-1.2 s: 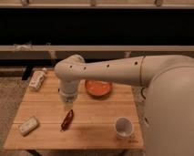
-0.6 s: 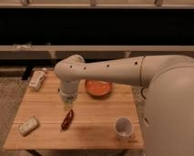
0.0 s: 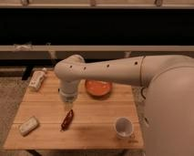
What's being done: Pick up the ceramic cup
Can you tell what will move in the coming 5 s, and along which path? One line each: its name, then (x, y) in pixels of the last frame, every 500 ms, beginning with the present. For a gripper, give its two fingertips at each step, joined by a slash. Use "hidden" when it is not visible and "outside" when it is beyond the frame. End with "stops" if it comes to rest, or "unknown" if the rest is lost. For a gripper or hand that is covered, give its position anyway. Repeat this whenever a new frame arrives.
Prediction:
white ceramic cup: (123, 128) (123, 128) (123, 128) (123, 128) (123, 128) (123, 128) (123, 128) (124, 128) (124, 128) (124, 128) (122, 121)
robot's right gripper: (66, 111)/(65, 109) (66, 111)/(65, 109) (70, 108)/(70, 107) (86, 114)/(85, 101) (108, 124)/(105, 100) (123, 127)/(121, 103) (128, 127)/(126, 104) (127, 126)/(125, 104) (125, 126)/(124, 105) (124, 126)/(123, 109) (123, 118)/(123, 113)

